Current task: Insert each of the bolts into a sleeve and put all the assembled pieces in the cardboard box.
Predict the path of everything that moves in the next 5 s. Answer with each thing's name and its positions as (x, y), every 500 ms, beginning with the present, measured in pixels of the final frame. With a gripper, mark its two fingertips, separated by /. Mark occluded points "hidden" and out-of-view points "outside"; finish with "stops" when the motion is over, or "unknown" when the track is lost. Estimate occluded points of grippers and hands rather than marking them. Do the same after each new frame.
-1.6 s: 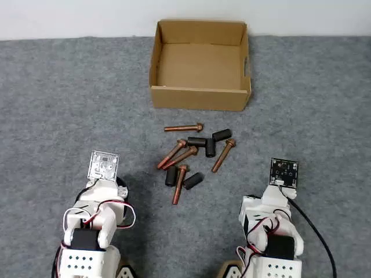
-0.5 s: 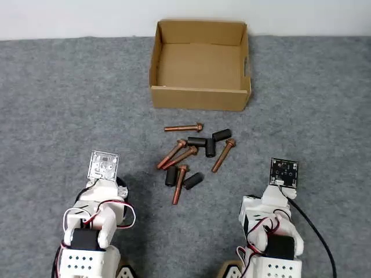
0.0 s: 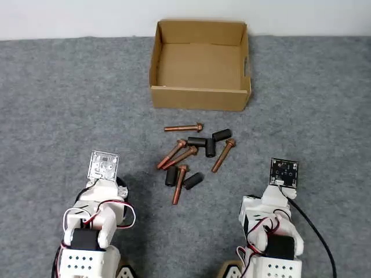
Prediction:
copper bolt: (224, 155) (224, 155) (224, 155) (224, 155) (224, 155) (224, 155) (224, 155) (228, 157) (232, 163) (237, 173) (241, 182)
right gripper: (257, 200)/(263, 201) (257, 192)/(264, 194) (256, 185)/(265, 188) (233, 166)/(251, 172) (223, 142)/(239, 148) (218, 143)/(233, 151) (220, 147)/(234, 155) (226, 148)/(238, 154) (231, 153)/(242, 158) (236, 161)/(246, 166) (241, 169)/(251, 173)

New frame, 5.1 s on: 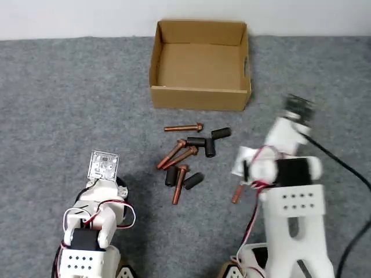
copper bolt: (242, 184) (226, 179) (211, 174) (208, 173) stops
black sleeve: (210, 148) hidden hidden (210, 148) (210, 148) hidden hidden hidden hidden hidden (278, 188)
left gripper: (108, 178)/(114, 178) (108, 178)/(114, 178) (108, 178)/(114, 178) (108, 178)/(114, 178) (108, 178)/(114, 178) (108, 178)/(114, 178) (108, 178)/(114, 178) (108, 177)/(113, 177) (106, 168)/(112, 169) (120, 160)/(130, 164) (151, 161)/(168, 167)
right gripper: (242, 170)/(252, 174) (223, 167)/(234, 167) (204, 163)/(216, 160) (204, 144)/(219, 142) (203, 145)/(218, 144) (205, 143)/(219, 142) (210, 139)/(222, 139) (221, 136)/(232, 136) (253, 153)/(266, 154) (269, 181)/(282, 185) (271, 189)/(285, 193)

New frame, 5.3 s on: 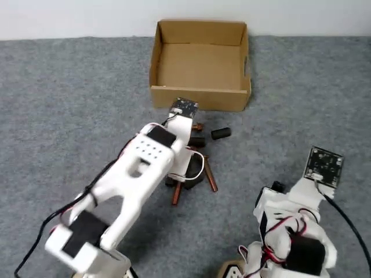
copper bolt: (180, 184) (180, 184) (178, 185) (172, 175) (168, 148) (159, 154) (163, 160) (162, 162) (162, 167) (180, 176) (190, 173)
black sleeve: (277, 189) (277, 189) (276, 189) (256, 186) (222, 185) (190, 185) (177, 186) (177, 185) (177, 183) (183, 180) (191, 175)
left gripper: (166, 167)/(186, 173) (172, 175)/(188, 180) (174, 177)/(184, 180) (169, 162)/(180, 166) (161, 140)/(173, 144) (145, 146)/(160, 147) (148, 151)/(163, 151) (146, 152)/(162, 152) (146, 160)/(162, 160) (154, 167)/(171, 172) (143, 162)/(164, 169)
right gripper: (270, 189)/(283, 193) (270, 189)/(283, 193) (268, 189)/(282, 193) (249, 188)/(264, 191) (215, 190)/(230, 186) (183, 189)/(197, 183) (171, 190)/(184, 183) (170, 188)/(184, 181) (170, 186)/(183, 177) (175, 185)/(188, 172) (182, 180)/(197, 167)

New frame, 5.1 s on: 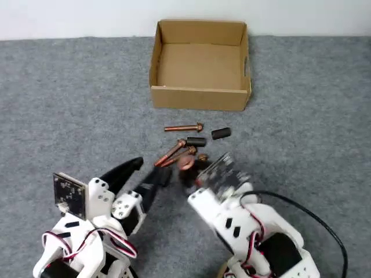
copper bolt: (192, 172) (222, 115) (214, 51) hidden hidden hidden hidden hidden (206, 89) stops
black sleeve: (193, 174) (222, 116) (214, 51) hidden hidden hidden hidden hidden hidden hidden hidden
left gripper: (141, 160)/(162, 169) (93, 163)/(104, 162) (89, 166)/(97, 166) (90, 168)/(98, 167) stops
right gripper: (184, 179)/(198, 166) (213, 114)/(230, 114) (206, 50)/(221, 50) (204, 74)/(218, 72) (204, 86)/(219, 82) (208, 95)/(223, 87) (216, 119)/(225, 107) (222, 133)/(227, 118) (222, 139)/(225, 124) (218, 141)/(223, 128) (214, 148)/(221, 137)

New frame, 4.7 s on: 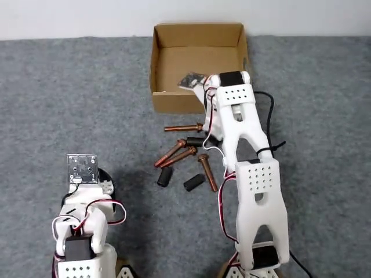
left gripper: (90, 169)/(98, 169) (90, 170)/(98, 170) (90, 170)/(98, 170) (90, 170)/(98, 170) (93, 172)/(101, 172) (93, 172)/(101, 172) (105, 171)/(114, 173) (119, 166)/(130, 171) (141, 151)/(154, 159) (163, 136)/(177, 147) (168, 144)/(177, 153)
right gripper: (216, 142)/(223, 129) (213, 153)/(220, 143) (206, 158)/(214, 148) (209, 151)/(217, 141) (239, 154)/(250, 149) (268, 159)/(281, 163) (277, 177)/(291, 183) (283, 191)/(297, 198) stops

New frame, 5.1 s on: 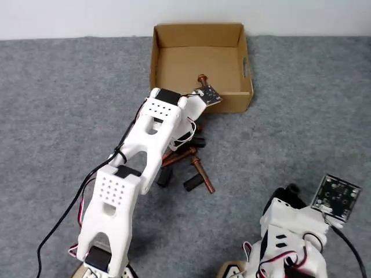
copper bolt: (170, 152) hidden hidden hidden hidden hidden (158, 160) (167, 168) (171, 172) (180, 182) (186, 187)
black sleeve: (292, 192) (292, 192) (291, 192) (281, 185) (252, 174) (214, 185) (187, 196) (184, 192) (185, 190) stops
left gripper: (169, 145)/(177, 154) (168, 142)/(175, 149) (164, 142)/(171, 149) (153, 142)/(162, 149) (137, 143)/(150, 148) (138, 150)/(153, 151) (142, 152)/(158, 151) (152, 158)/(168, 158) (156, 164)/(172, 165) (167, 171)/(182, 178) (165, 170)/(188, 186)
right gripper: (283, 191)/(298, 199) (283, 191)/(298, 199) (283, 191)/(298, 198) (272, 185)/(287, 191) (243, 175)/(259, 177) (206, 188)/(221, 185) (180, 200)/(194, 193) (176, 196)/(191, 187) (177, 193)/(192, 184) (179, 192)/(193, 181) (179, 192)/(194, 180)

